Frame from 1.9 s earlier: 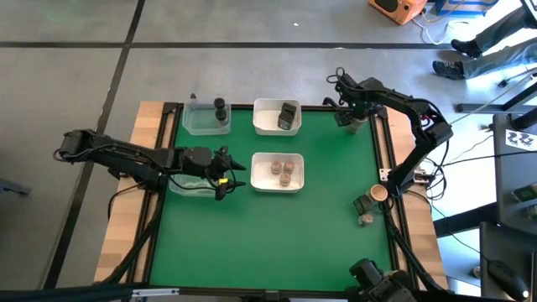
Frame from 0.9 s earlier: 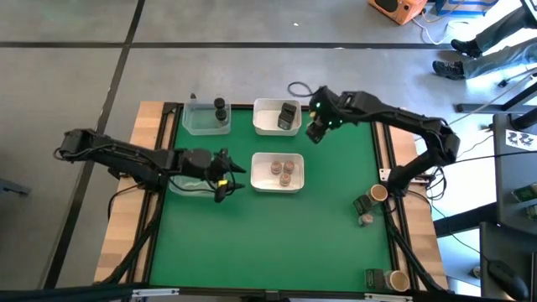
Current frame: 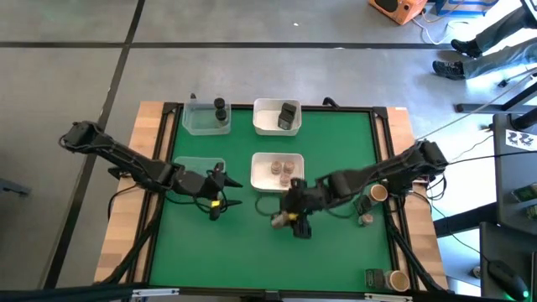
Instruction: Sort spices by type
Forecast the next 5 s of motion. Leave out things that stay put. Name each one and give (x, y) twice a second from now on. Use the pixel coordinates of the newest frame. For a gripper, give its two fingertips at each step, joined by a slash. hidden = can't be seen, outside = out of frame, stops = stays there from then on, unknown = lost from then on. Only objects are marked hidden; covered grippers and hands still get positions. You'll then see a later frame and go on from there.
tall spice jar with wooden lid: (281, 220) (272, 221) (274, 218) (276, 217) (276, 216) (276, 216) (276, 216) (273, 215) (266, 212) (237, 187) (212, 165)
robot's left gripper: (243, 188)/(242, 202) (242, 196)/(240, 210) (241, 196)/(240, 211) (245, 194)/(244, 208) (268, 203)/(266, 218) (281, 205)/(279, 223) (282, 206)/(280, 225) (282, 208)/(280, 224) (275, 206)/(274, 222) (242, 177)/(244, 193) (210, 150)/(218, 164)
robot's right gripper: (284, 223)/(284, 206) (275, 227)/(277, 212) (274, 225)/(275, 208) (285, 223)/(288, 202) (301, 217)/(308, 195) (309, 220)/(317, 199) stops

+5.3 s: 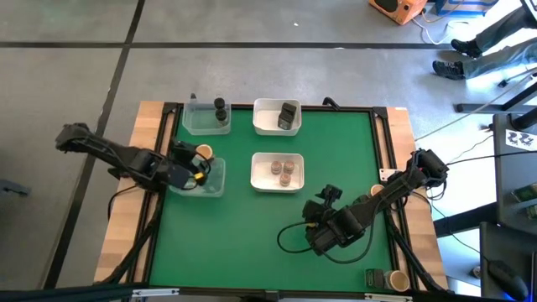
tall spice jar with wooden lid: (205, 157) (211, 161) (211, 164) (214, 167) stops
robot's left gripper: (204, 147)/(213, 157) (211, 152)/(220, 162) (212, 156)/(220, 165) (213, 155)/(221, 168) (213, 145)/(221, 161) (222, 159)/(229, 175) (225, 163)/(231, 180) stops
robot's right gripper: (306, 216)/(315, 196) (306, 217)/(315, 196) (305, 217)/(315, 197) (305, 217)/(314, 197) (303, 224)/(311, 203) (325, 207)/(336, 187) (350, 195)/(364, 178) (369, 196)/(386, 184) (369, 199)/(388, 189) (369, 198)/(385, 190) (368, 195)/(382, 187)

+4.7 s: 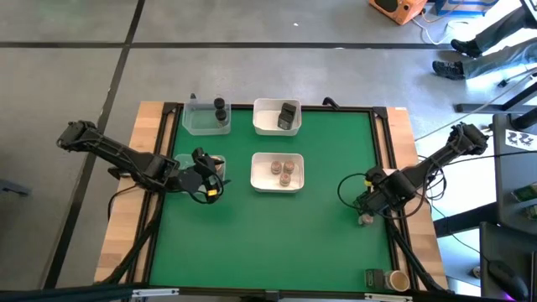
tall spice jar with wooden lid: hidden (363, 188) (344, 195) (325, 203) hidden hidden hidden (272, 210) stops
robot's left gripper: (225, 163)/(231, 179) (225, 163)/(231, 179) (225, 163)/(231, 180) (225, 163)/(231, 179) (225, 163)/(231, 179) (228, 167)/(234, 184) (238, 175)/(242, 193) (262, 195)/(262, 214) (275, 199)/(274, 218) stops
robot's right gripper: (370, 198)/(384, 190) (365, 191)/(379, 183) (345, 197)/(355, 187) (313, 216)/(319, 202) (283, 220)/(286, 203) (275, 216)/(278, 200) (274, 220)/(276, 201) (296, 219)/(301, 199) (308, 222)/(316, 204) stops

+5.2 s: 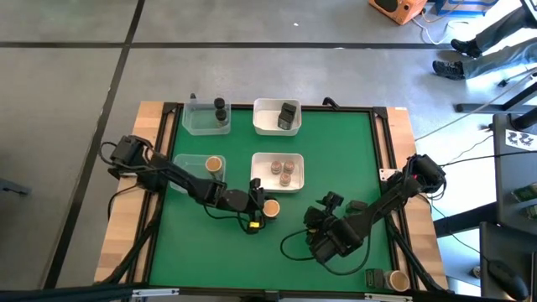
tall spice jar with wooden lid: (271, 210) (245, 194) (219, 178) (215, 178) stops
robot's left gripper: (277, 203)/(276, 218) (255, 190)/(256, 207) (223, 166)/(227, 182) (216, 167)/(221, 181) (217, 169)/(222, 182) (218, 170)/(223, 183) (217, 170)/(222, 183) (216, 171)/(221, 184) (217, 170)/(221, 188) (222, 169)/(226, 188) (226, 175)/(229, 194)
robot's right gripper: (308, 219)/(317, 202) (307, 219)/(316, 202) (306, 218)/(315, 201) (306, 219)/(315, 201) (306, 218)/(315, 201) (306, 219)/(315, 201) (306, 219)/(315, 202) (305, 219)/(314, 201) (305, 219)/(314, 202) (308, 218)/(317, 201) (342, 205)/(352, 187)

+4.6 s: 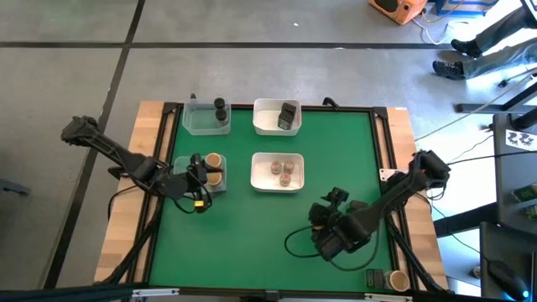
dark spice box: (357, 207) (357, 207) (357, 207) (356, 207) (347, 207) (318, 182) (302, 158) (290, 135) (281, 117) hidden hidden
robot's right gripper: (313, 217)/(321, 199) (349, 204)/(360, 187) (358, 213)/(367, 197) (356, 215)/(362, 203) (350, 212)/(353, 206) (322, 187)/(325, 180) (300, 149)/(304, 142) (290, 128)/(294, 121) (283, 122)/(287, 116) (288, 127)/(291, 120) (290, 130)/(291, 123)

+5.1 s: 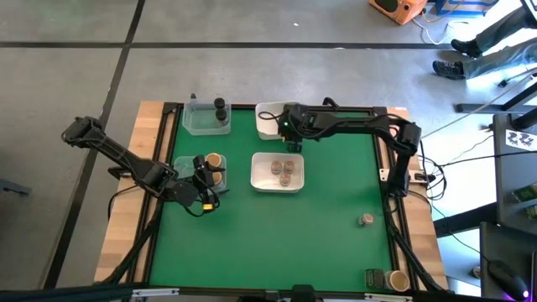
small spice jar with pinkish lid: (366, 220) (366, 220) (366, 220) (366, 220) (366, 220) hidden hidden hidden hidden (300, 194) (278, 180)
robot's right gripper: (290, 130)/(291, 124) (291, 131)/(292, 122) (289, 138)/(290, 124) (303, 179)/(305, 163) (331, 206)/(333, 189) (358, 223)/(365, 209) (365, 226)/(373, 213) (363, 225)/(370, 213) (347, 223)/(352, 214) (300, 199)/(303, 188) (271, 182)/(273, 171)

